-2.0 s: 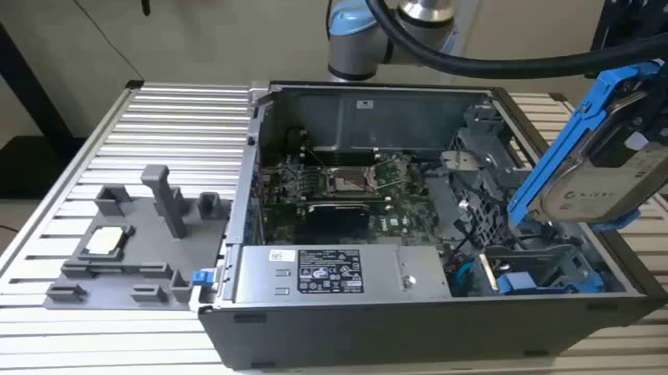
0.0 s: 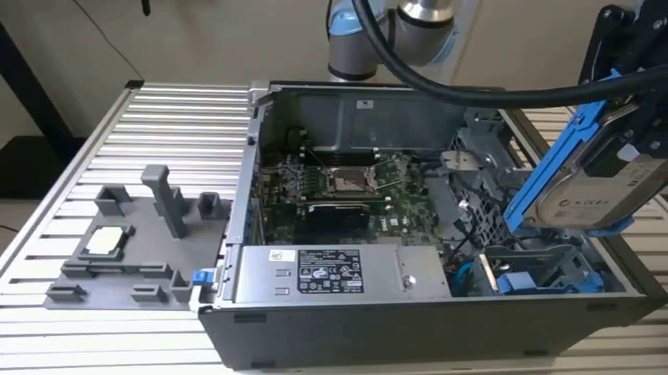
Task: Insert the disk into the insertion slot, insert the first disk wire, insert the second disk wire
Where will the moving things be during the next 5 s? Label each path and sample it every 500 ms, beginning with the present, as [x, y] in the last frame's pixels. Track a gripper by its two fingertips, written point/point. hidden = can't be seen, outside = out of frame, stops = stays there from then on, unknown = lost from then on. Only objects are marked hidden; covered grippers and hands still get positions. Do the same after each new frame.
hard disk in blue caddy: [606, 161] [602, 167] [598, 173] [595, 178] [591, 184] [587, 189] [582, 196] [577, 203] [571, 209] [569, 212] [567, 214]
gripper: [581, 152]/[598, 170] [578, 157]/[594, 176] [574, 162]/[590, 181] [571, 166]/[587, 185] [570, 170]/[585, 189] [570, 175]/[585, 194] [566, 182]/[581, 201] [562, 188]/[576, 207] [558, 193]/[571, 212] [554, 198]/[567, 217] [551, 200]/[565, 219]

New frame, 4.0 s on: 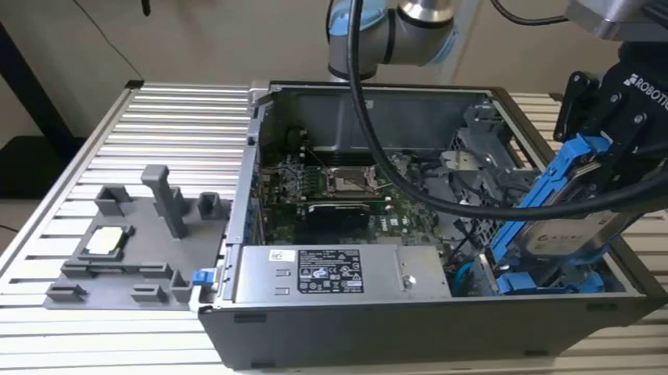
hard disk in blue caddy: [571, 209] [569, 212] [567, 214] [565, 217] [563, 219] [561, 221] [560, 224] [557, 228] [554, 232] [550, 236] [549, 237]
gripper: [558, 193]/[571, 212] [554, 198]/[567, 217] [551, 200]/[565, 219] [550, 202]/[563, 221] [549, 203]/[561, 222] [548, 204]/[560, 222] [546, 205]/[558, 224] [542, 209]/[554, 227] [538, 212]/[550, 230] [534, 216]/[546, 234] [533, 218]/[544, 236]

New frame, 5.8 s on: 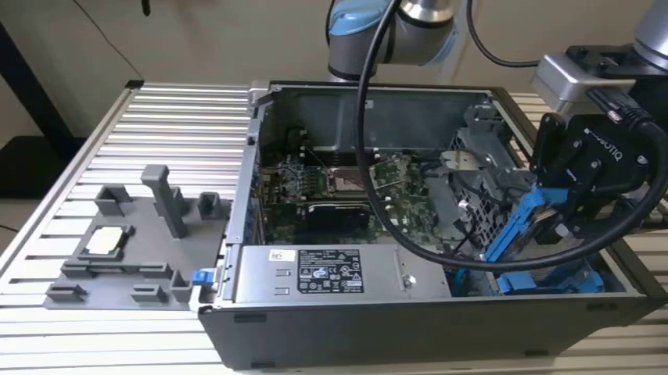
hard disk in blue caddy: [545, 245] [529, 272] [523, 284] stops
gripper: [533, 218]/[544, 236] [530, 212]/[549, 241] [532, 210]/[551, 239] [537, 204]/[556, 233] [545, 203]/[565, 232] [557, 202]/[578, 230] [567, 199]/[589, 227] [564, 198]/[587, 226] [562, 196]/[586, 223] stops

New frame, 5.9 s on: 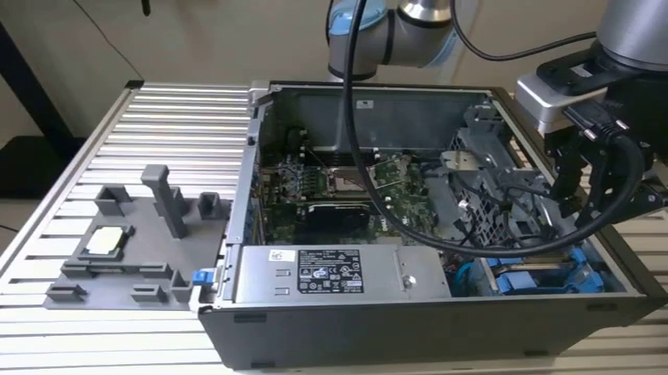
gripper: [561, 195]/[585, 221] [561, 195]/[584, 220] [565, 200]/[579, 216] [567, 203]/[576, 213] [569, 205]/[575, 211] [569, 205]/[575, 211] [569, 205]/[575, 211] [568, 207]/[574, 213] [565, 210]/[571, 216] [566, 214]/[572, 221] [570, 219]/[576, 226]

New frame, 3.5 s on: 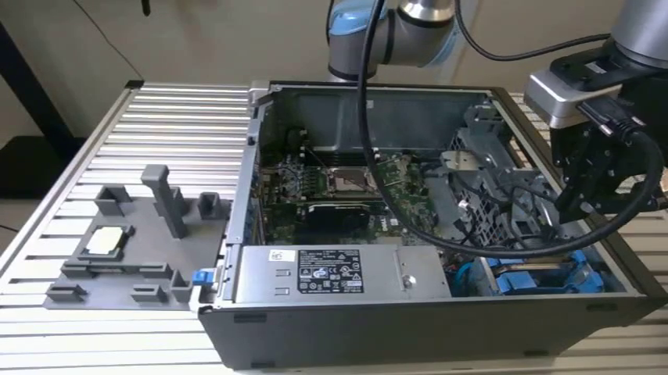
gripper: [568, 207]/[574, 213] [565, 210]/[571, 216] [566, 214]/[572, 221] [570, 219]/[576, 226] [573, 224]/[580, 231] [577, 229]/[583, 237] [577, 230]/[583, 238] [575, 228]/[581, 236] [571, 225]/[577, 232] stops

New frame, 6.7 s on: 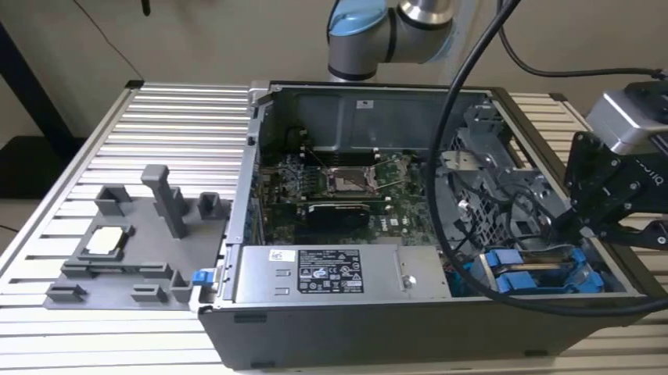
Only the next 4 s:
gripper: [562, 227]/[567, 234] [560, 230]/[565, 237] [559, 233]/[563, 241] [558, 236]/[562, 243] stops

